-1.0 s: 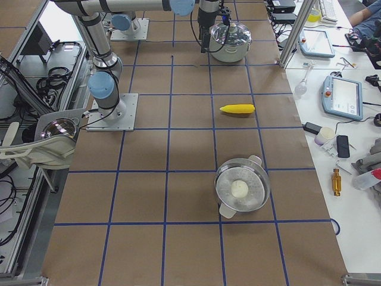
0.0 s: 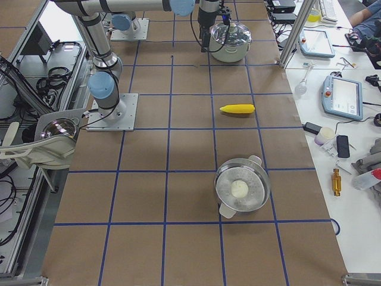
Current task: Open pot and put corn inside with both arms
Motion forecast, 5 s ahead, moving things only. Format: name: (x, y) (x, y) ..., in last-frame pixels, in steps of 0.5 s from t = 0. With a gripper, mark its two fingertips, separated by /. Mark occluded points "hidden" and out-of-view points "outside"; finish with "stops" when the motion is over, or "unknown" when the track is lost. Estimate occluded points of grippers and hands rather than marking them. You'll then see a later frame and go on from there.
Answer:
glass pot lid: (231, 32) (231, 32) (231, 32) (231, 32) (231, 32) (231, 32) (231, 32) (231, 32) (231, 32) (231, 32) (230, 20)
left gripper: (204, 53)/(205, 48) (204, 53)/(205, 48) (204, 53)/(205, 48) (205, 54)/(206, 49) (207, 56)/(208, 51) (209, 59)/(211, 53) (218, 73)/(219, 67) (230, 93)/(230, 87) (237, 108)/(238, 102) (239, 114)/(239, 107) (240, 113)/(240, 106)
right gripper: outside outside outside outside outside outside outside outside (233, 30)/(233, 25) (233, 29)/(232, 25) (232, 17)/(231, 13)

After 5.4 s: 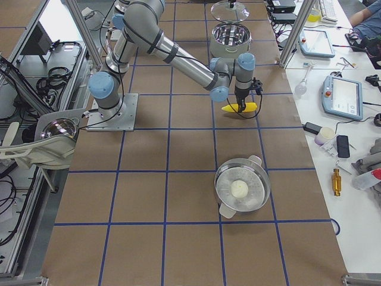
yellow corn cob: (240, 108) (240, 78) (239, 49) (237, 32) (232, 31) (230, 33) (231, 36) (231, 40) stops
glass pot lid: (230, 11) (222, 13) (214, 15) (210, 16) (211, 19) stops
left gripper: (241, 111)/(241, 105) (241, 82)/(240, 76) (241, 52)/(240, 46) (238, 35)/(237, 30) (233, 34)/(232, 29) (231, 37)/(230, 32) (232, 44)/(231, 38) (233, 50)/(233, 44) (222, 56)/(222, 50) (208, 59)/(209, 53) (205, 53)/(207, 48)
right gripper: (231, 8)/(230, 4) (223, 9)/(222, 6) (215, 11)/(214, 7) (211, 12)/(210, 8) outside outside outside outside outside outside outside

